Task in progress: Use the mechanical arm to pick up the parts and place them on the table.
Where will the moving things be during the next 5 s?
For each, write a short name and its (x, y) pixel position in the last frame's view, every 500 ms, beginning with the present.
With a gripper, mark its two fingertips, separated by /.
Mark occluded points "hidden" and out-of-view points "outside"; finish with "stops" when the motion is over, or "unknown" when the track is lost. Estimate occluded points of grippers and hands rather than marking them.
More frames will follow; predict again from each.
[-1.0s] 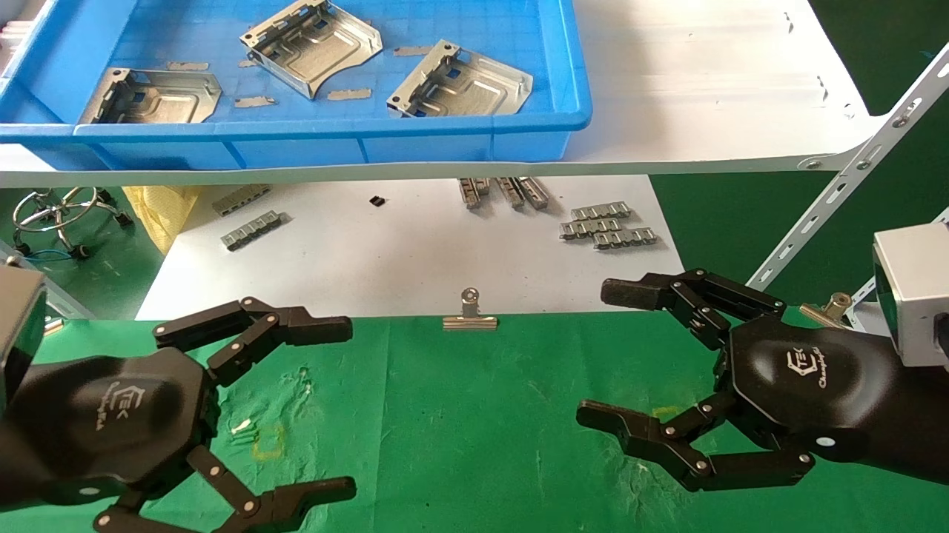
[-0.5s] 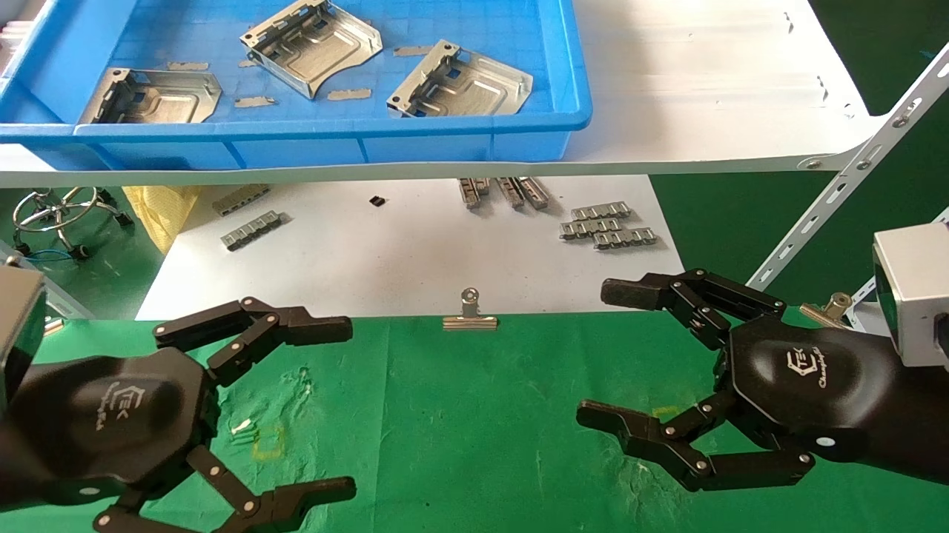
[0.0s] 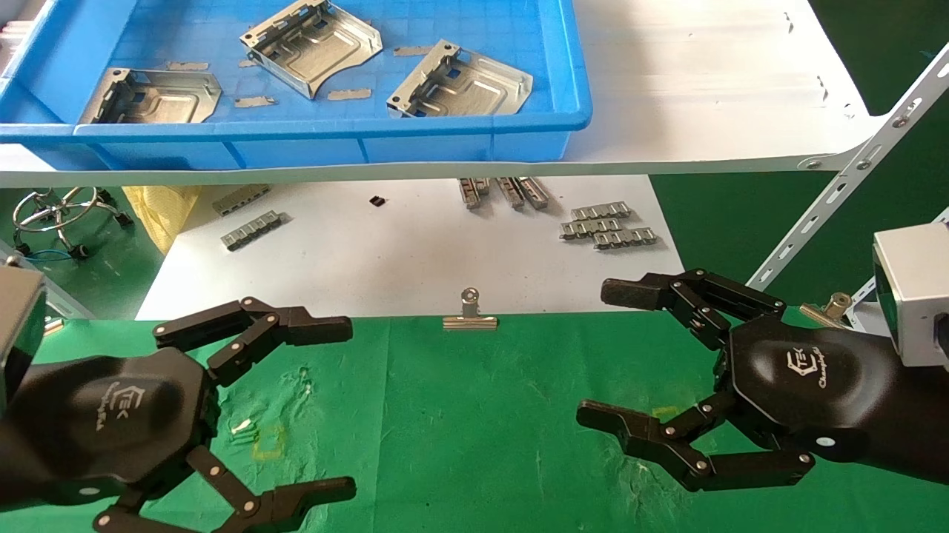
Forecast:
robot's left gripper: (350, 468)/(347, 336) (350, 468)/(347, 336) (350, 468)/(347, 336) (350, 468)/(347, 336) (350, 468)/(347, 336) (350, 468)/(347, 336) (350, 468)/(347, 336) (352, 274)/(332, 158) outside (346, 3)/outside (327, 32)/outside
robot's right gripper: (588, 404)/(602, 282) (588, 404)/(602, 282) (587, 403)/(601, 283) (579, 388)/(591, 291) (569, 359)/(576, 310) (568, 339)/(570, 327) stops

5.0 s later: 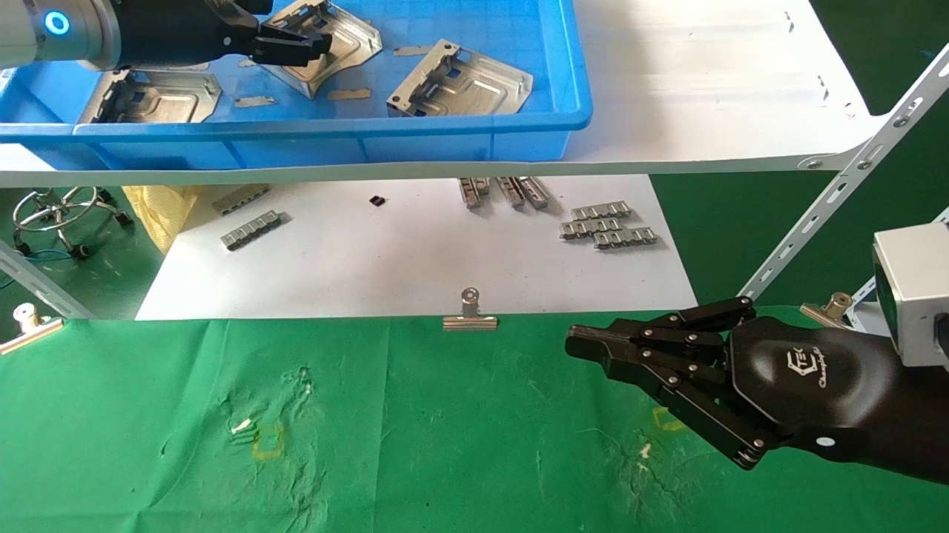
stamped metal bracket: (313, 46) (313, 46) (316, 43) (369, 47) (351, 182) (324, 266) (297, 350) (270, 434) stops
robot's left gripper: (327, 32)/outside (314, 37)/(283, 11) (304, 3)/outside (355, 7)/outside (336, 159)/(335, 146) (281, 359)/(283, 348) (271, 396)/(273, 386) (287, 371)/(288, 353) (297, 351)/(289, 311) (307, 362)/(294, 298) (328, 368)/(313, 291)
robot's right gripper: (568, 336)/(569, 330) (568, 336)/(569, 330) (568, 342)/(571, 325) (571, 366)/(579, 305) (581, 393)/(594, 288) (588, 404)/(602, 283) stops

